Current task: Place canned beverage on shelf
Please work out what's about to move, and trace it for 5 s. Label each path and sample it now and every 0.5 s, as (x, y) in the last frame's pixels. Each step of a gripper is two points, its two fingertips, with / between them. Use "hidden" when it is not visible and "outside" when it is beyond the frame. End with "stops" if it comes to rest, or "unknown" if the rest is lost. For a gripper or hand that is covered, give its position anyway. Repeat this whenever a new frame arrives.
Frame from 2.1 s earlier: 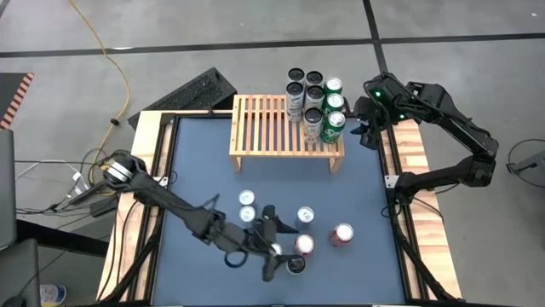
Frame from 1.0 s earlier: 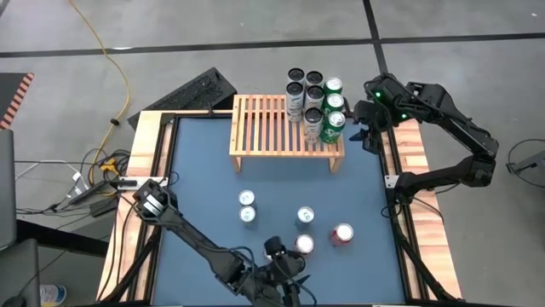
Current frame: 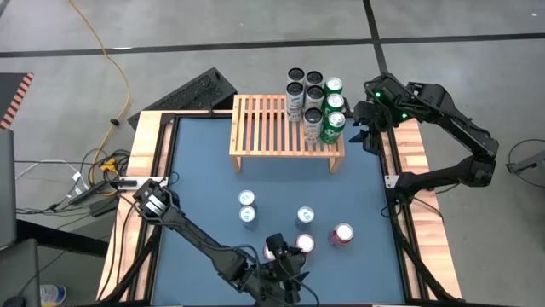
tall silver can with black lid: (295, 264) (295, 264) (295, 264) (293, 264) (288, 260) (260, 207) (254, 155) (255, 126) stops
robot's left gripper: (305, 251)/(311, 273) (302, 253)/(309, 274) (300, 252)/(305, 273) (298, 259)/(303, 275) (294, 250)/(294, 270) (271, 199)/(261, 218) (264, 145)/(251, 160) (264, 116)/(255, 128) (266, 117)/(257, 130) (268, 114)/(260, 130) (267, 108)/(260, 124)
robot's right gripper: (350, 138)/(352, 127) (350, 138)/(352, 127) (350, 138)/(352, 127) (350, 138)/(351, 127) (349, 137)/(350, 126) (347, 136)/(350, 125) (340, 128)/(343, 118) (335, 120)/(340, 110) (338, 114)/(344, 105) stops

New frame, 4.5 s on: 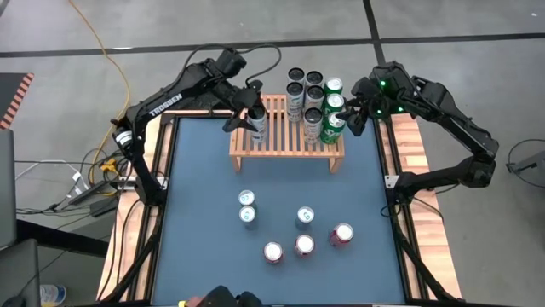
robot's left gripper: (268, 114)/(260, 130) (267, 108)/(260, 124) (258, 101)/(255, 118) (246, 102)/(246, 118) (212, 91)/(221, 107) (231, 105)/(238, 118) (240, 112)/(247, 126) stops

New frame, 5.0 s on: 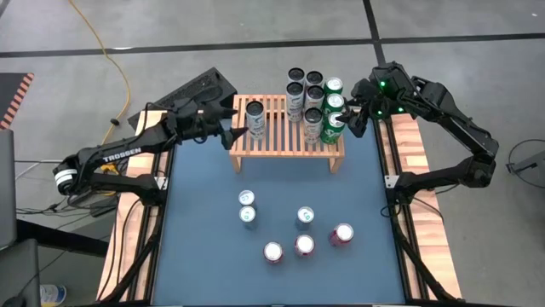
tall silver can with black lid: (255, 120) (255, 120) (255, 120) (256, 120) (261, 122) (284, 127) (290, 123) stops
robot's left gripper: (239, 112)/(249, 128) (249, 109)/(257, 127) (255, 108)/(264, 125) (256, 110)/(262, 121) (262, 113)/(265, 125) (288, 118)/(287, 130) (294, 114)/(293, 127) stops

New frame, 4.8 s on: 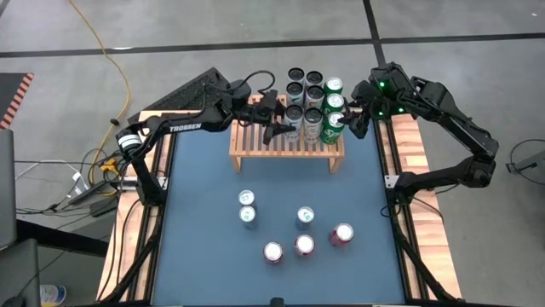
robot's left gripper: (297, 115)/(296, 127) (299, 115)/(299, 127) (300, 116)/(299, 127) (300, 116)/(299, 130) (296, 114)/(296, 128) (297, 119)/(296, 132) (289, 116)/(290, 130) (293, 123)/(293, 137) (292, 120)/(295, 134) (292, 120)/(295, 134) (292, 124)/(296, 139)

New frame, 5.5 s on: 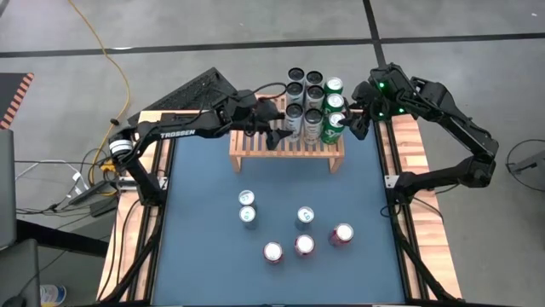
robot's left gripper: (288, 118)/(293, 132) (287, 124)/(292, 139) (277, 120)/(285, 135) (271, 102)/(279, 114) (275, 106)/(278, 110) (283, 107)/(283, 107) (284, 113)/(284, 113) (287, 117)/(287, 117) (288, 124)/(288, 124) (282, 126)/(282, 126) (254, 128)/(254, 130)
robot's right gripper: (341, 120)/(347, 109) (341, 120)/(347, 109) (341, 120)/(347, 108) (340, 120)/(347, 108) (340, 120)/(347, 108) (340, 120)/(346, 108) (340, 120)/(346, 108) (340, 120)/(346, 108) (338, 117)/(344, 105) (330, 120)/(334, 106) (337, 166)/(338, 152)

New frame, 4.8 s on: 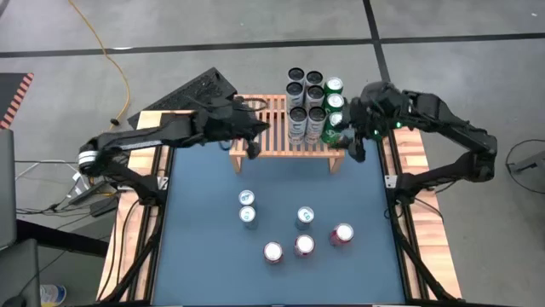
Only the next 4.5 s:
slim light blue can: (304, 218) (304, 218) (304, 218) hidden hidden hidden hidden hidden (280, 208) (277, 211)
robot's left gripper: (270, 125)/(270, 125) (231, 142)/(230, 151) (213, 160)/(210, 173) (212, 170)/(209, 183) (214, 166)/(213, 179) (222, 171)/(219, 185) (236, 189)/(225, 201) (255, 196)/(242, 204) (273, 194)/(262, 198) (273, 200)/(259, 204)
robot's right gripper: (330, 144)/(331, 130) (341, 197)/(343, 183) (317, 223)/(319, 206) (302, 226)/(308, 205) (302, 224)/(308, 211) (303, 219)/(305, 208) (298, 192)/(295, 179) (296, 198)/(290, 186) (291, 211)/(284, 198) (287, 212)/(279, 200)

